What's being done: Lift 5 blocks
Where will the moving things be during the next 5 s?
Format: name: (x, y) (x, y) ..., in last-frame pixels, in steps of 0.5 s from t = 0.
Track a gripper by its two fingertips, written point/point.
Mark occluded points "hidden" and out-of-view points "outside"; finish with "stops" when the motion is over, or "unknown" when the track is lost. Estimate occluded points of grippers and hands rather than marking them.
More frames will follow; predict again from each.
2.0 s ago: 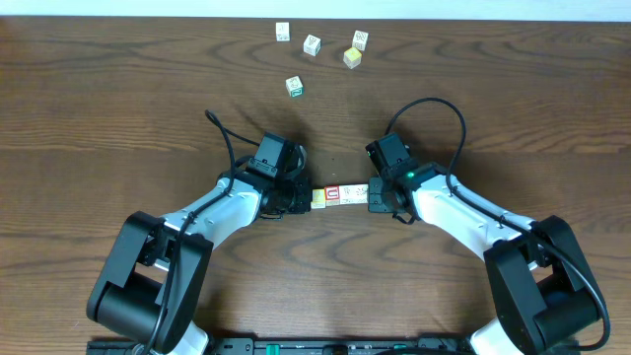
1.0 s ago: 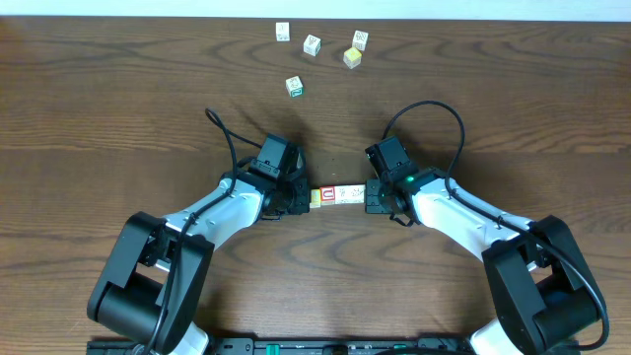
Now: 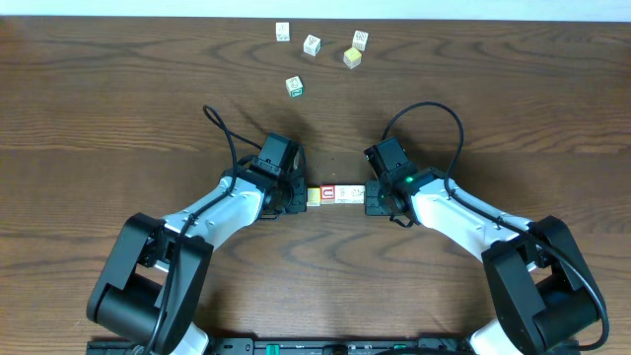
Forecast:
robot's left gripper: (297, 201)/(299, 201) (277, 192)/(278, 192) (246, 151)/(248, 151) (130, 185)/(132, 184) (84, 252)/(100, 247) (63, 258)/(114, 243) (65, 259)/(117, 244) (66, 261)/(119, 245) (78, 230)/(126, 211) (116, 195)/(161, 183) (132, 198)/(175, 187)
robot's right gripper: (382, 200)/(382, 200) (387, 202)/(387, 202) (428, 178)/(428, 178) (500, 150)/(504, 151) (480, 128)/(539, 142) (482, 136)/(541, 150) (481, 147)/(540, 160) stops

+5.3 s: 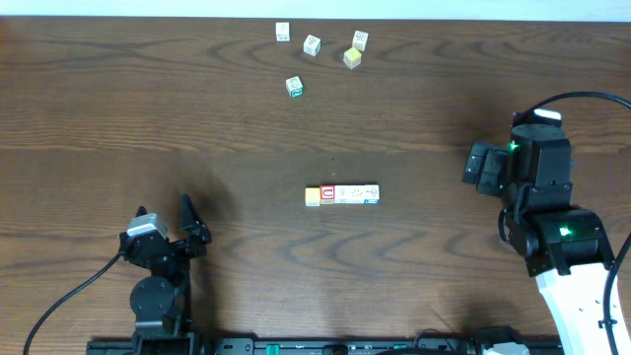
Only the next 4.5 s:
robot's right gripper: (480, 149)/(539, 162) (480, 149)/(540, 162) (480, 149)/(540, 162) (491, 152)/(553, 167) (485, 175)/(542, 179) (483, 187)/(538, 190) (462, 198)/(512, 204) (465, 199)/(516, 204) stops

